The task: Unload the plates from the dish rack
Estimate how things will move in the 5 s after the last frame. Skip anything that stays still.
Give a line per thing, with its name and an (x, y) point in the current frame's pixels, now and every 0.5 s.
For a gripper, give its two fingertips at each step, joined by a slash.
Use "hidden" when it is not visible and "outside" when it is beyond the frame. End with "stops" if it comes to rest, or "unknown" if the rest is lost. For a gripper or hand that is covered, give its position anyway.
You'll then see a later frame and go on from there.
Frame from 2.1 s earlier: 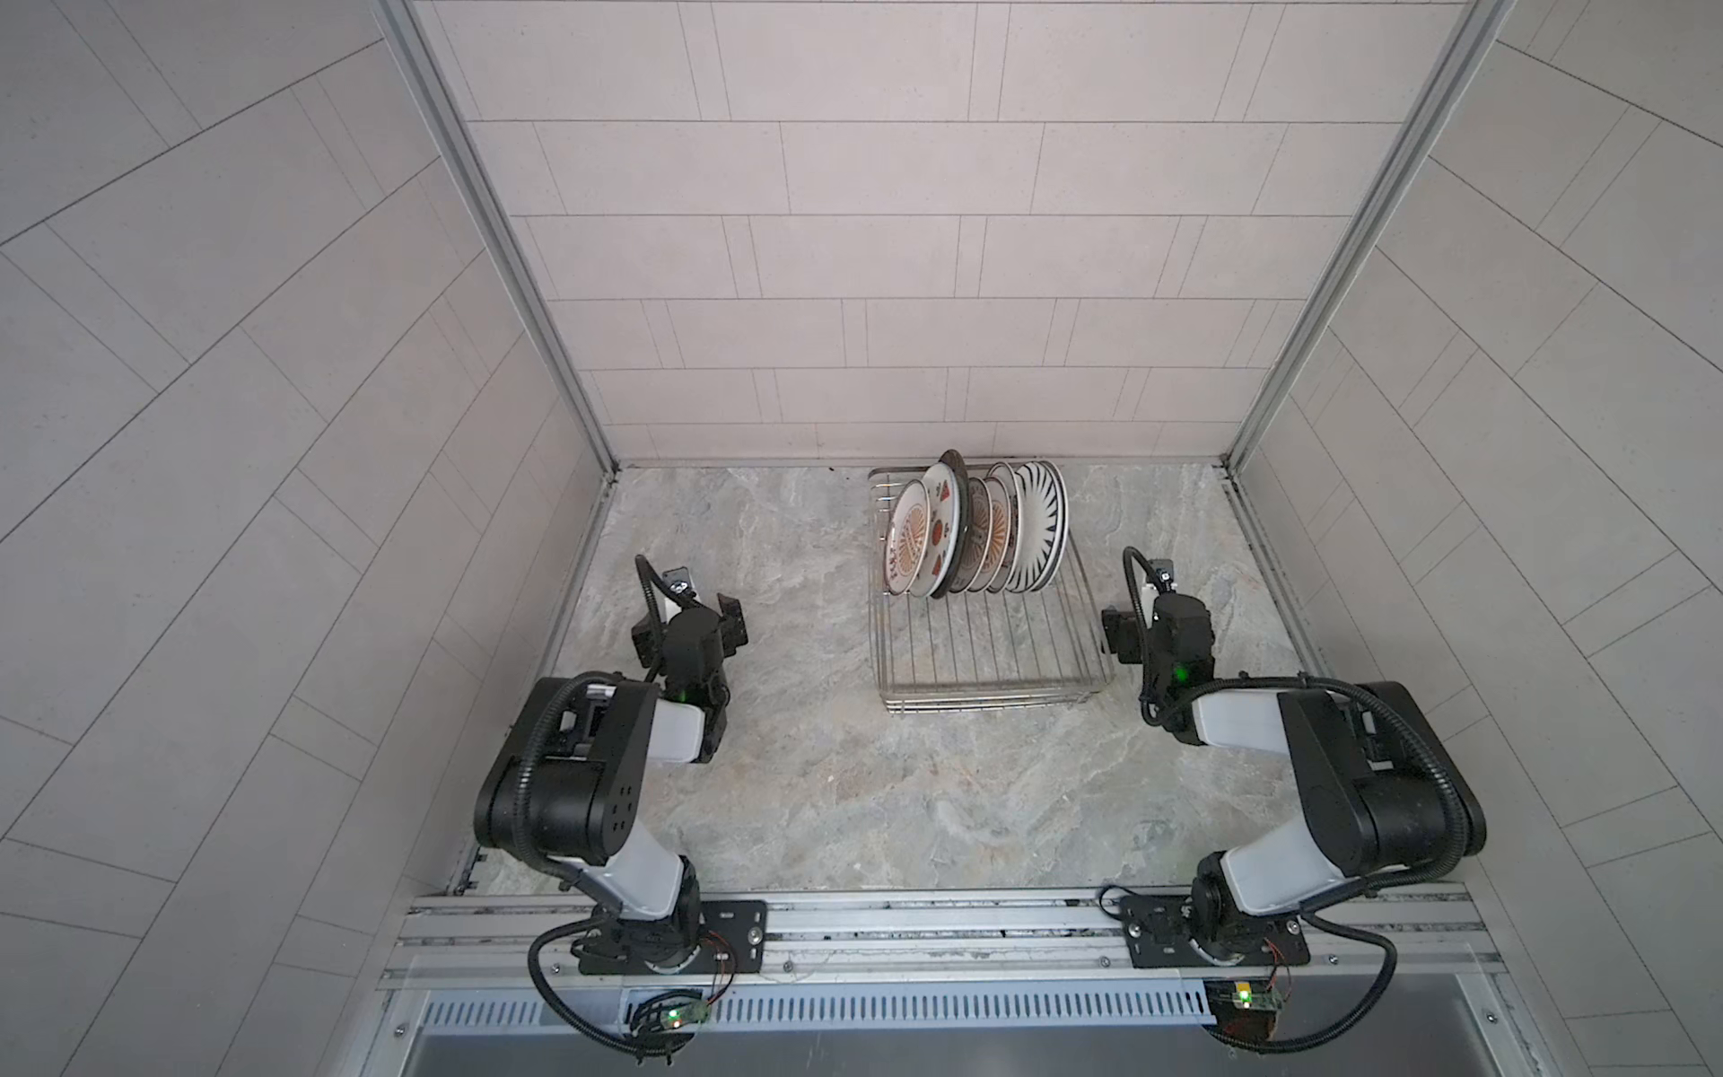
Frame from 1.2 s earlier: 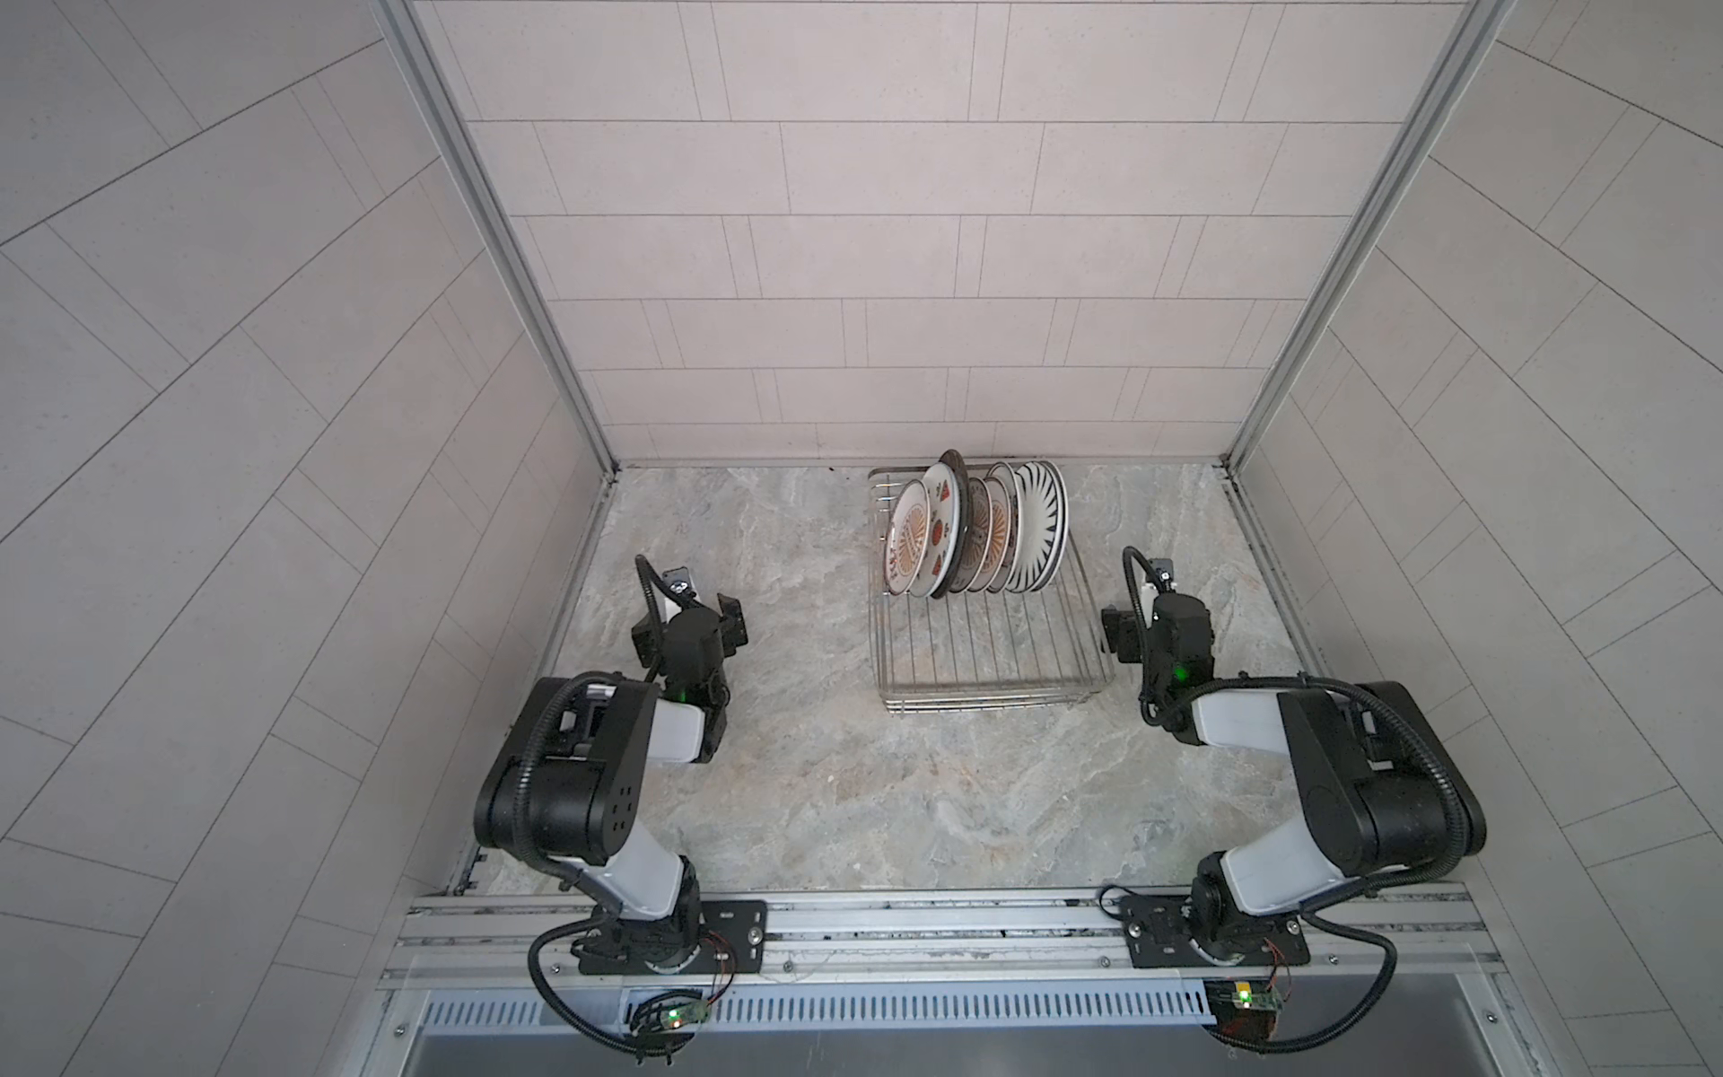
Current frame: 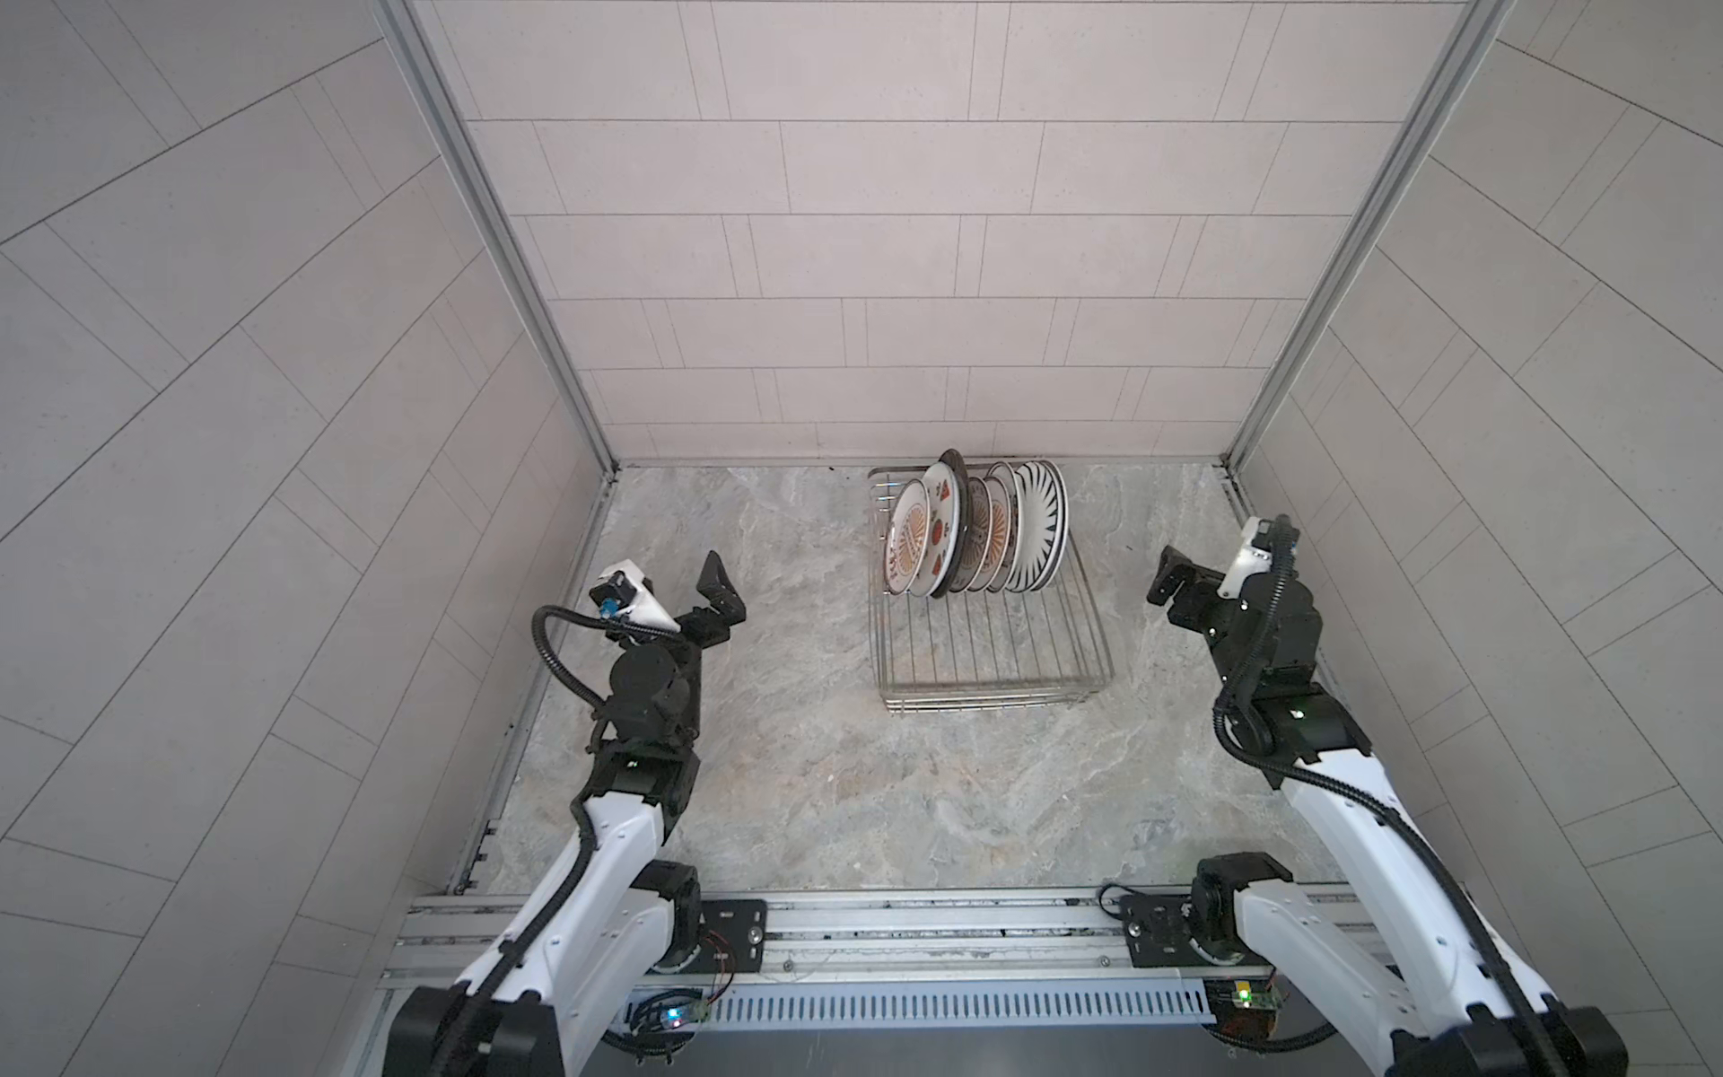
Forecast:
cream plate with dark striped rim: (950, 525) (950, 525) (950, 525) (950, 525) (950, 525) (950, 525) (950, 525) (951, 525) (956, 518) (968, 498) (1001, 490)
left gripper: (608, 590)/(713, 552) (695, 595)/(759, 549) (793, 560)/(830, 530) (834, 553)/(859, 520) (854, 550)/(872, 513) (860, 551)/(878, 516) (861, 552)/(878, 514) (861, 552)/(877, 514) (863, 551)/(876, 512) (869, 552)/(883, 513) (883, 560)/(897, 525)
right gripper: (1166, 549)/(1265, 547) (1107, 555)/(1163, 582) (1015, 496)/(1034, 527) (957, 485)/(983, 499) (933, 487)/(965, 489) (930, 485)/(962, 486) (935, 484)/(958, 484) (945, 482)/(955, 482) (945, 474)/(956, 474) (958, 457)/(968, 457) (1010, 457)/(1020, 460)

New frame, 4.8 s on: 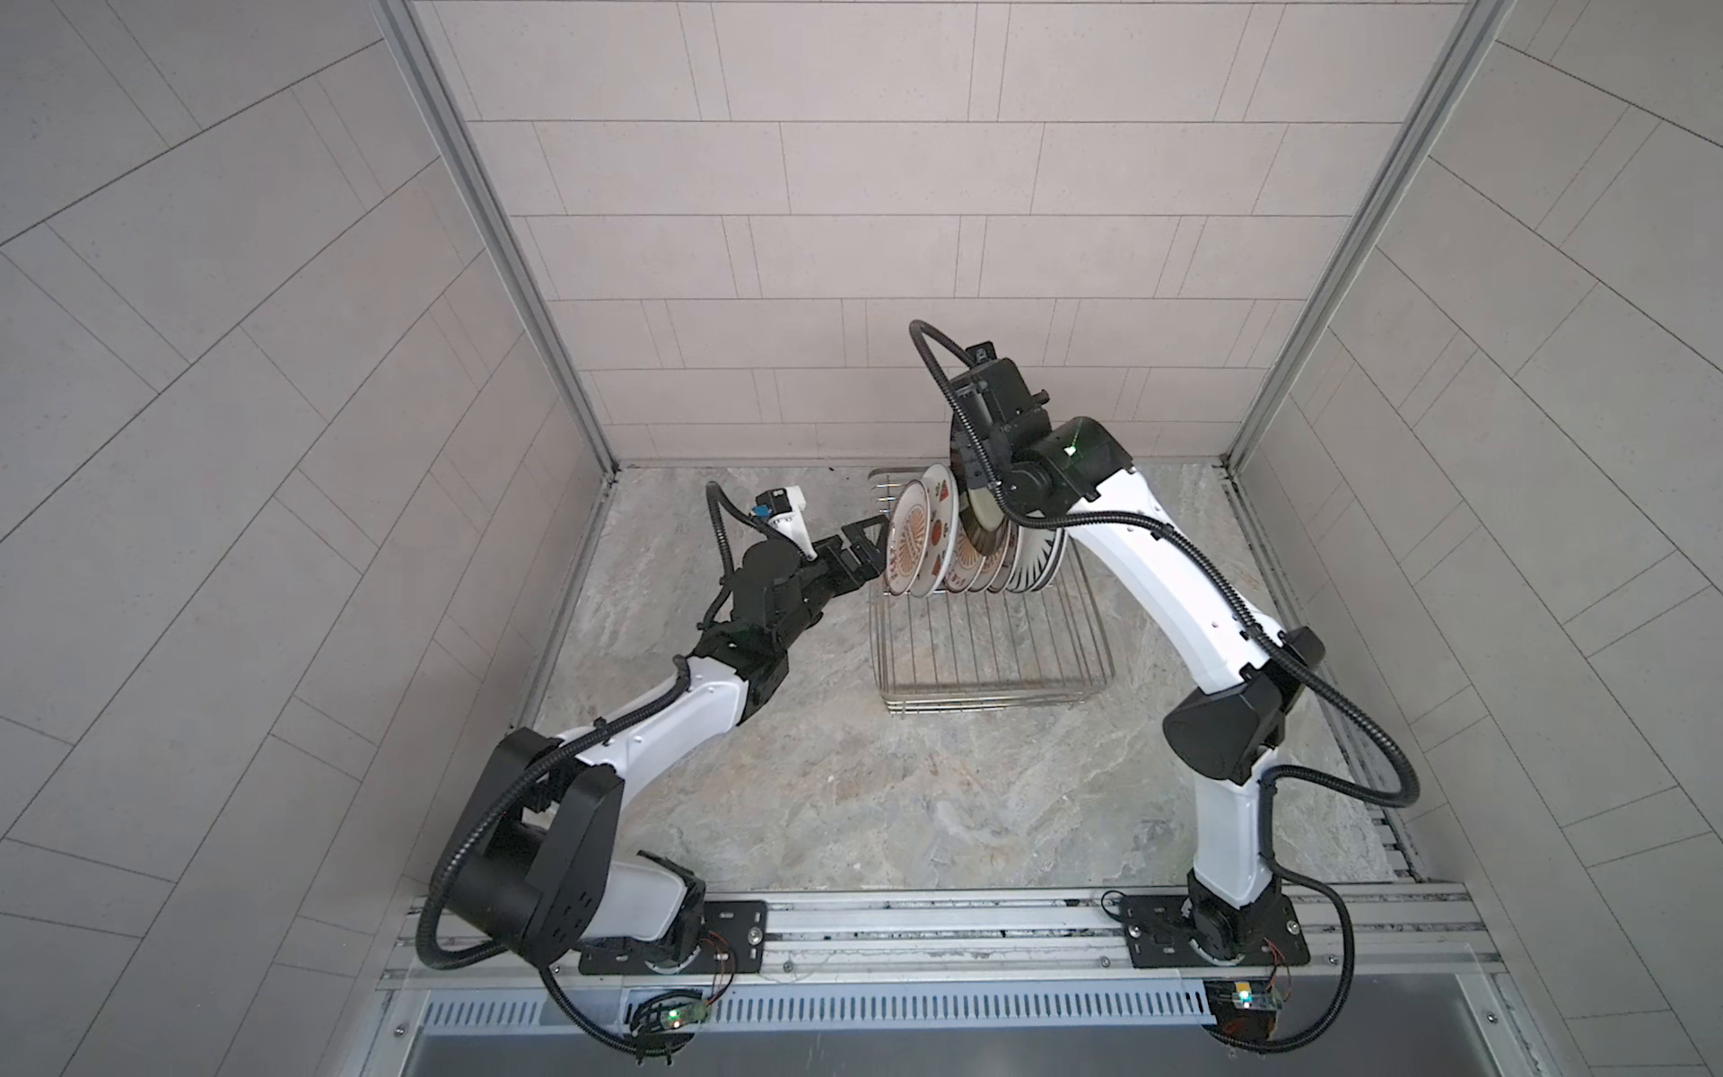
cream plate with dark striped rim: (980, 485) (1026, 496) (1036, 532) (1003, 570) (980, 583) (957, 595) (941, 604) (929, 611) (918, 618) (874, 607) (805, 598)
left gripper: (875, 555)/(888, 517) (892, 566)/(908, 534) (902, 585)/(919, 557) (903, 617)/(918, 594) (901, 623)/(911, 604) (898, 630)/(905, 615) (890, 634)/(894, 621) (878, 636)/(882, 624) (867, 638)/(869, 627) (823, 633)/(826, 622) (758, 632)/(761, 621)
right gripper: (969, 447)/(980, 447) (1058, 468)/(1067, 476) (1089, 515)/(1097, 526) (1060, 559)/(1067, 570) (1036, 571)/(1043, 582) (1013, 582)/(1019, 593) (995, 589)/(1003, 602) (980, 593)/(991, 610) (964, 597)/(980, 618) (970, 601)/(990, 637) (940, 603)/(972, 650)

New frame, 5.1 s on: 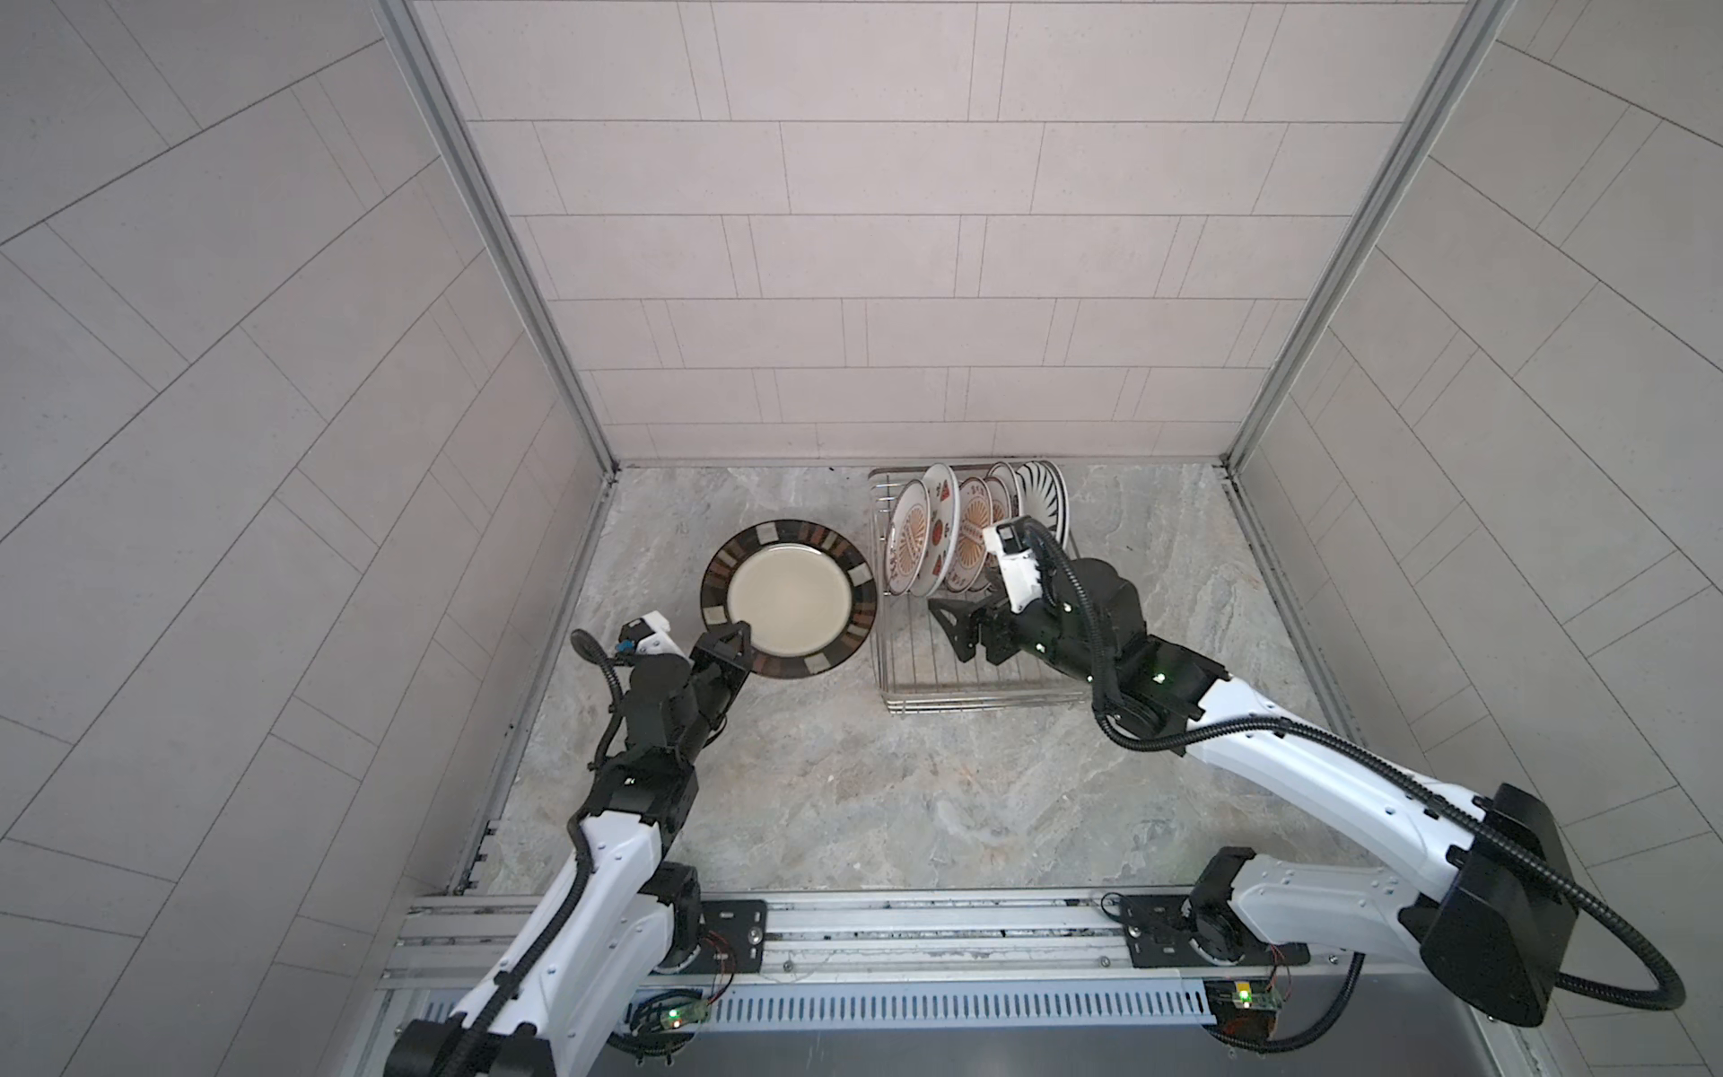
cream plate with dark striped rim: (789, 598) (754, 617) (736, 628) (724, 622) (716, 592) (722, 579) (727, 571) stops
left gripper: (743, 633)/(746, 622) (716, 652)/(719, 644) (703, 659)/(705, 651) (695, 649)/(697, 641) (695, 622)/(697, 614) (697, 606)/(700, 598) (700, 595)/(703, 587) (697, 587)/(700, 579) (700, 590)/(689, 557) (710, 597)/(694, 566) (721, 604)/(700, 574)
right gripper: (929, 603)/(964, 652) (856, 619)/(891, 665) (820, 629)/(845, 673) (792, 630)/(813, 673) (764, 609)/(786, 652) (757, 603)/(781, 646) (762, 606)/(786, 646) (767, 611)/(792, 652) (786, 609)/(813, 646) (836, 596)/(860, 642) (885, 584)/(906, 638)

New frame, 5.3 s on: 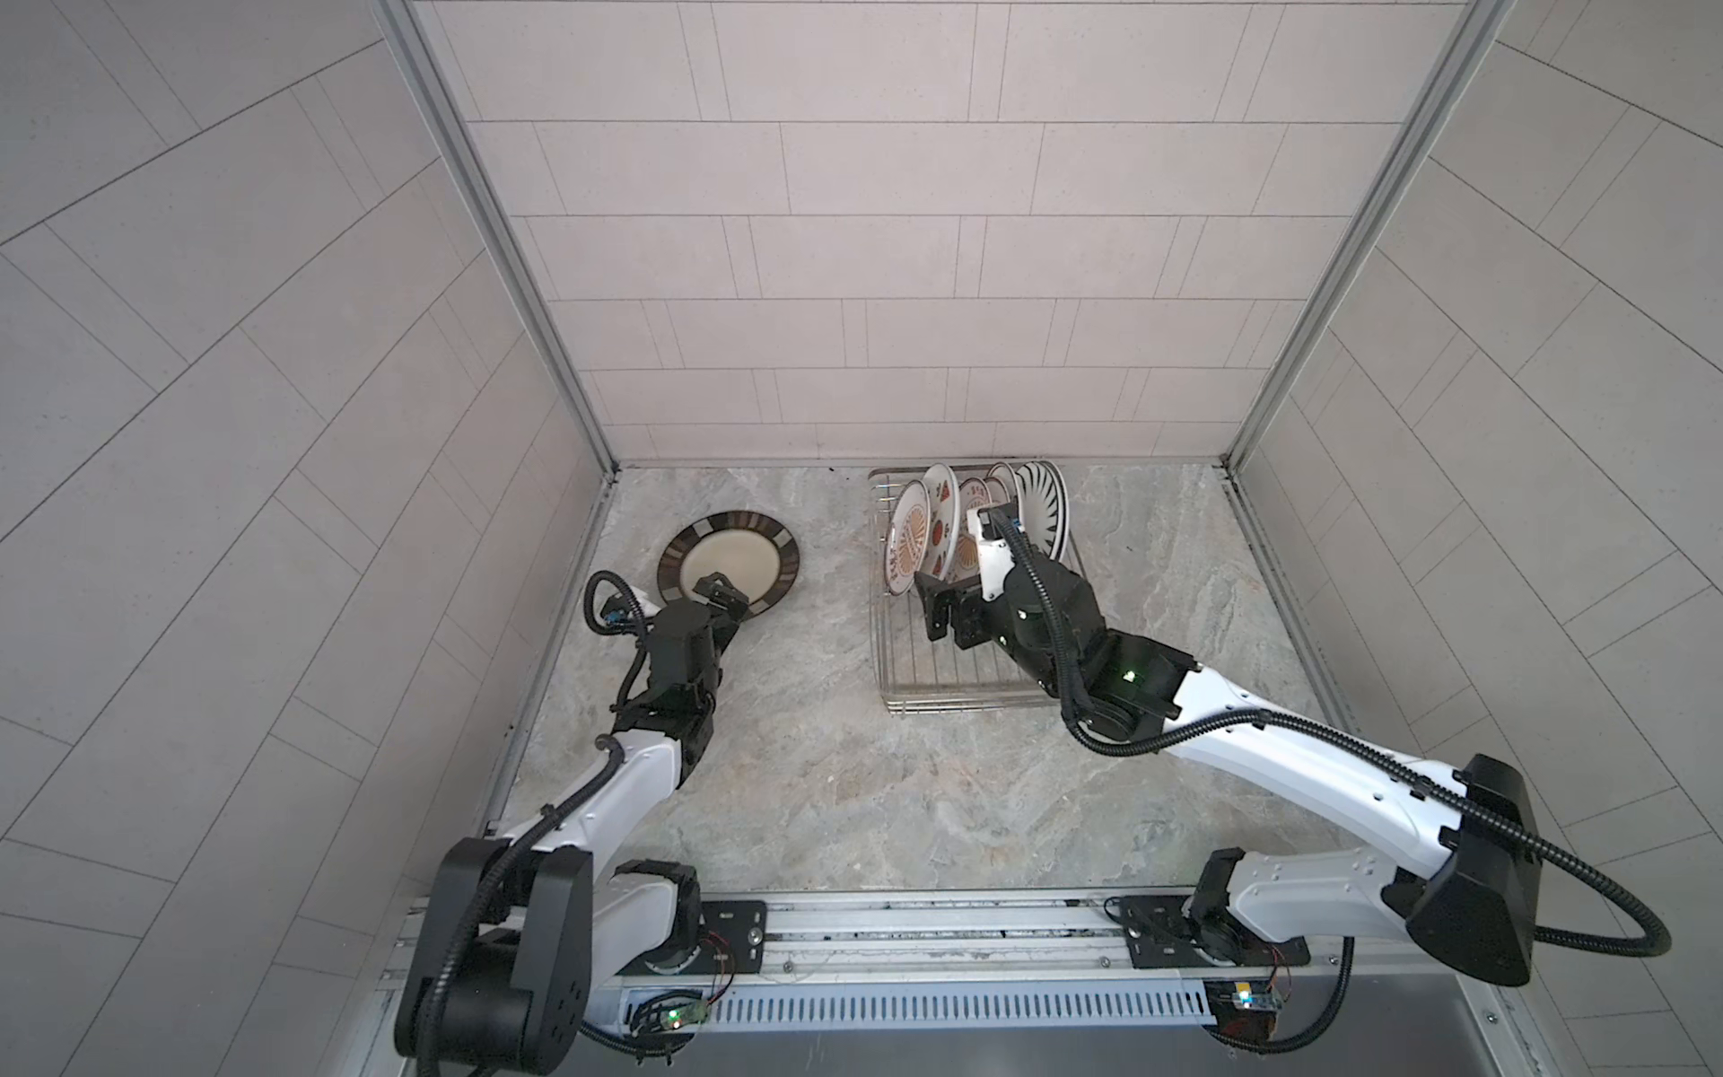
left gripper: (727, 609)/(703, 579) (795, 615)/(799, 572) (860, 616)/(880, 577) (881, 616)/(899, 581) (883, 610)/(899, 575) (877, 614)/(895, 579) stops
right gripper: (915, 576)/(934, 635) (942, 560)/(954, 611) (944, 526)/(957, 568) (933, 508)/(949, 543) (925, 507)/(946, 535) (923, 506)/(947, 531) (920, 505)/(949, 524) (919, 500)/(953, 513) stops

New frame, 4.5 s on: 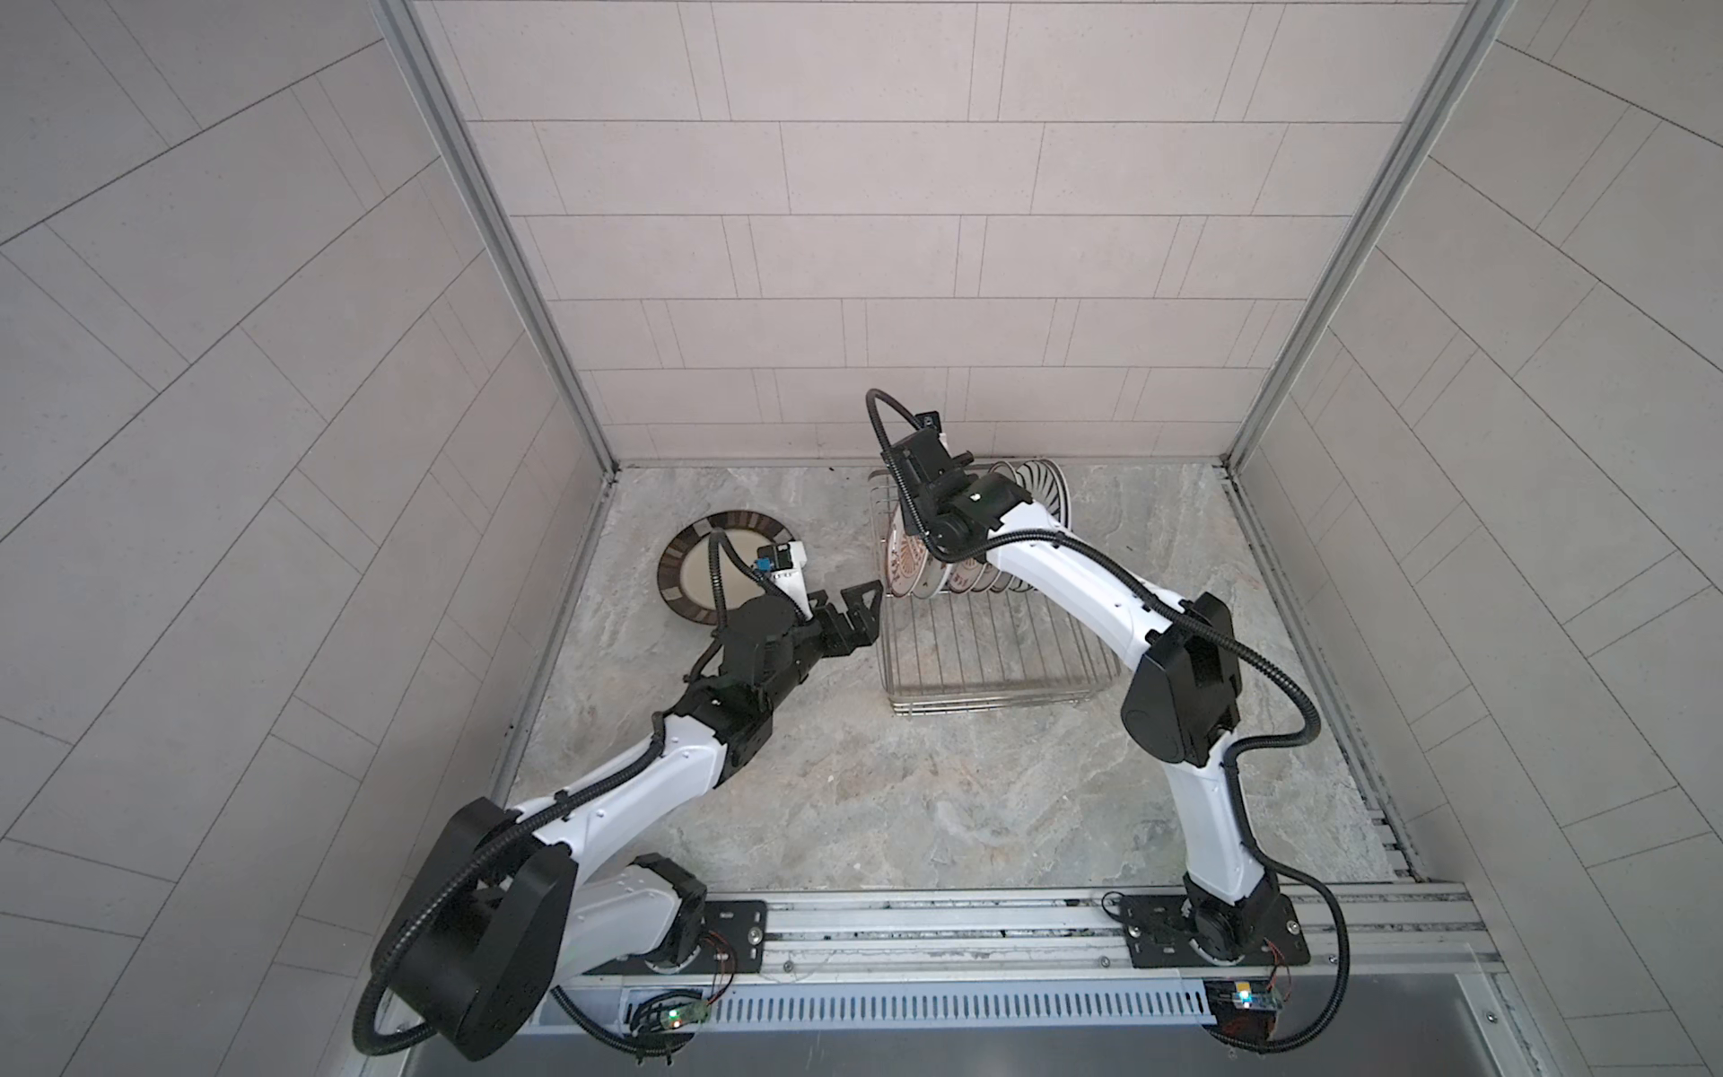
white watermelon-pattern plate: (937, 533) (939, 533) (941, 533) (942, 533) (944, 531) (952, 521) (975, 515) (1012, 528) (977, 560) (937, 568) (925, 565)
left gripper: (867, 617)/(880, 582) (869, 617)/(884, 582) (871, 618)/(886, 583) (871, 619)/(886, 584) (867, 616)/(883, 578) (867, 614)/(881, 576) (871, 618)/(889, 583) (872, 631)/(896, 594) (870, 660)/(899, 617) (867, 635)/(896, 590) (870, 614)/(886, 588)
right gripper: (913, 506)/(950, 506) (925, 503)/(960, 506) (930, 502)/(960, 508) (932, 503)/(950, 506) (935, 501)/(946, 501) (941, 487)/(952, 487) (964, 487)/(975, 491) (1038, 501)/(1047, 511) (1015, 538)/(1023, 549) (977, 547)/(985, 557) (962, 544)/(970, 554)

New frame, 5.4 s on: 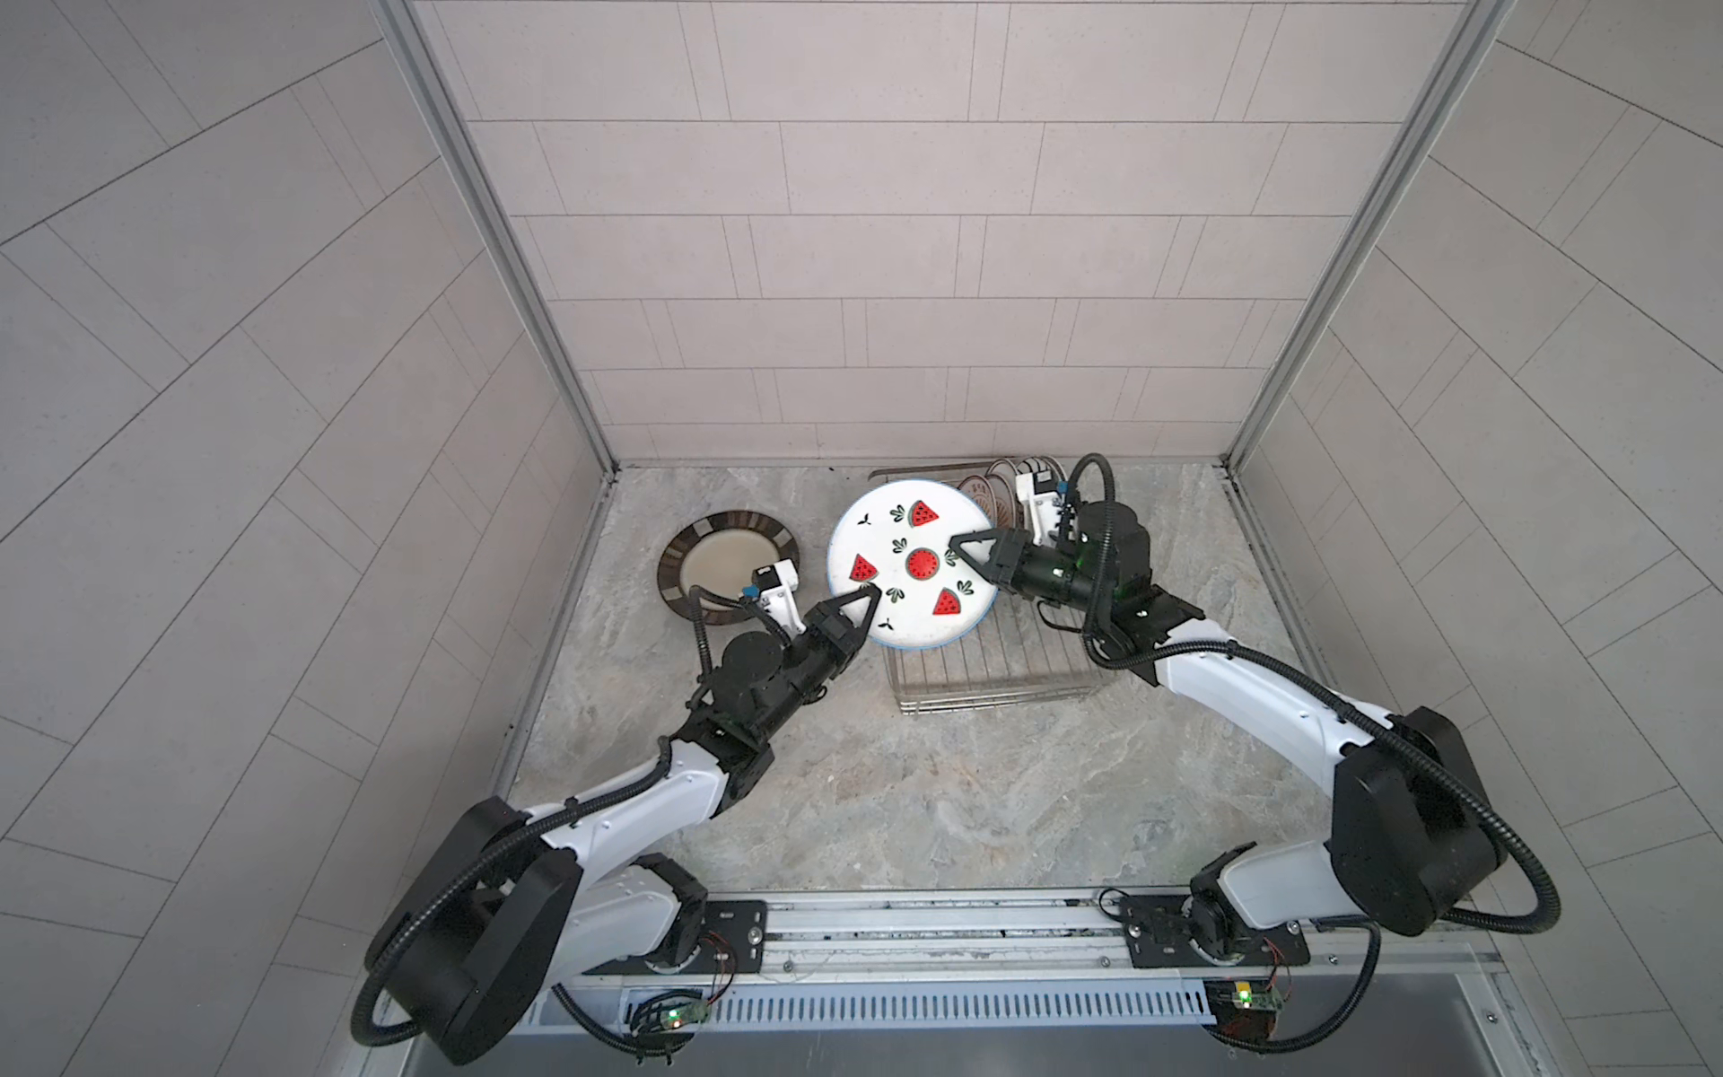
white watermelon-pattern plate: (915, 563) (915, 579) (856, 576) (777, 570) (737, 577) (722, 570) stops
left gripper: (872, 598)/(878, 587) (872, 611)/(878, 600) (818, 614)/(824, 603) (752, 613)/(756, 602) (717, 617)/(720, 606) (703, 604)/(705, 593) (698, 598)/(701, 589) (699, 587)/(700, 579) (707, 589)/(702, 571) stops
right gripper: (950, 541)/(959, 552) (929, 560)/(966, 587) (940, 568)/(966, 603) (881, 602)/(915, 654) (808, 624)/(849, 673) (773, 629)/(809, 671) (780, 624)/(808, 662) stops

